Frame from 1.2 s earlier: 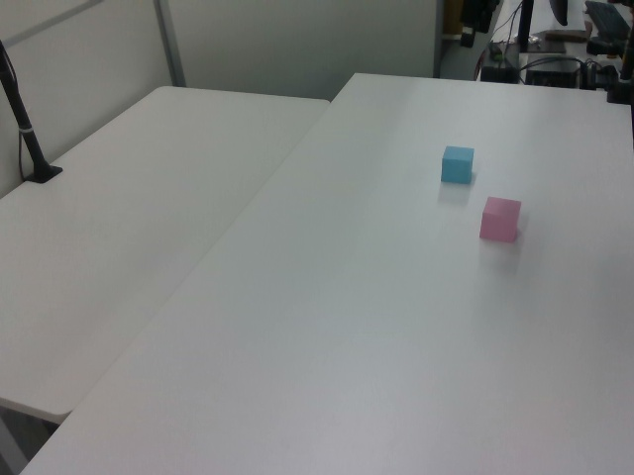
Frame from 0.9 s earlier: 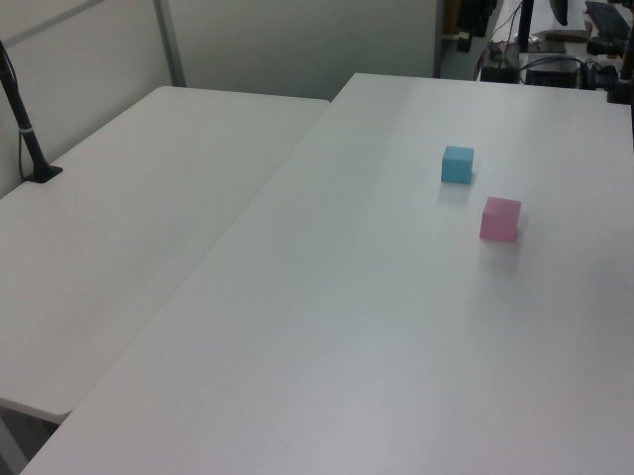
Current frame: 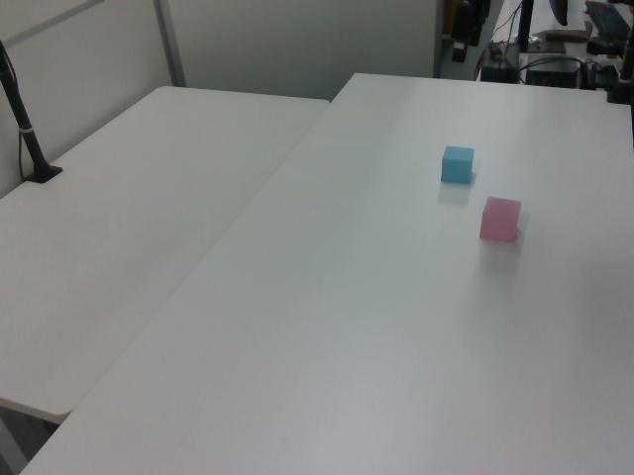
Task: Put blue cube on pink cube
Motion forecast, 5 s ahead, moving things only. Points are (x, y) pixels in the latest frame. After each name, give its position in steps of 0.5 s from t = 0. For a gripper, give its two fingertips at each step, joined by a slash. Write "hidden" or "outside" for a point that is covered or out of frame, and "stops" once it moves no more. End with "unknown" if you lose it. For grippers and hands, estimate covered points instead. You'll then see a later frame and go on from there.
gripper: (471, 47)/(458, 62) (469, 51)/(457, 67) (470, 51)/(457, 67) (480, 50)/(468, 66) (495, 35)/(487, 50) (499, 37)/(492, 52) (513, 49)/(509, 63) (506, 72)/(502, 87) (484, 109)/(479, 126) (474, 140)/(471, 161) (466, 147)/(461, 168)

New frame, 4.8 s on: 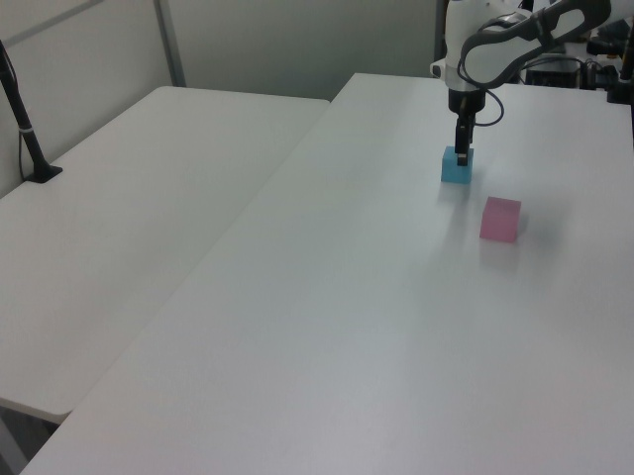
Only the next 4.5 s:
blue cube: (458, 164) (458, 164) (458, 161) (470, 134) (500, 121) (499, 168) (508, 185) (506, 189) (506, 192) (506, 194)
gripper: (468, 144)/(463, 165) (467, 148)/(462, 170) (466, 155)/(462, 170) (480, 123)/(476, 137) (516, 104)/(515, 116) (509, 159)/(505, 174) (517, 173)/(513, 188) (519, 178)/(517, 195) (514, 177)/(511, 198) (504, 136)/(497, 158)

